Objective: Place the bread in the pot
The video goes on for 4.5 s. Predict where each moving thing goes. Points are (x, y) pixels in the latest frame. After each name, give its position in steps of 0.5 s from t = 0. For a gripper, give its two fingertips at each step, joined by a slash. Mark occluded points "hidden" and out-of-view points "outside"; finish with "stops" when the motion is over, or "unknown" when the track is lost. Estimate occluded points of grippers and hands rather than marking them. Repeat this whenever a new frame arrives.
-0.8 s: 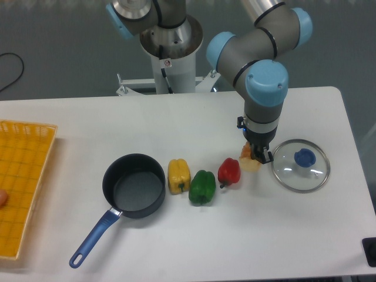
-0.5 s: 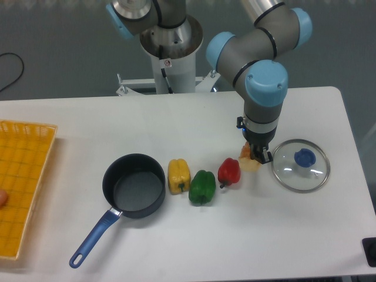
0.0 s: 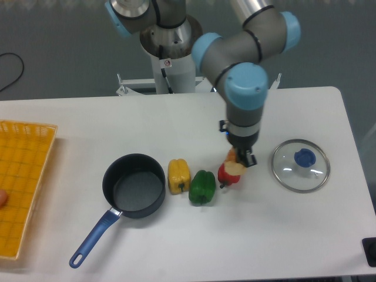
piece of bread: (235, 163) (196, 163) (161, 165) (140, 170) (138, 177) (139, 179) (140, 191) (143, 196) (145, 195) (146, 223)
dark pot with blue handle: (130, 192) (130, 192) (130, 192) (130, 192) (130, 192) (130, 192) (130, 192) (130, 192) (128, 195) (136, 219)
gripper: (240, 160)/(240, 159) (202, 158)/(201, 157) (162, 160)/(162, 159) (136, 168)/(136, 167) (138, 177)/(131, 164) (138, 177)/(131, 164) (138, 178)/(131, 164) (139, 180)/(129, 160) (137, 182)/(124, 155) (167, 176)/(152, 150)

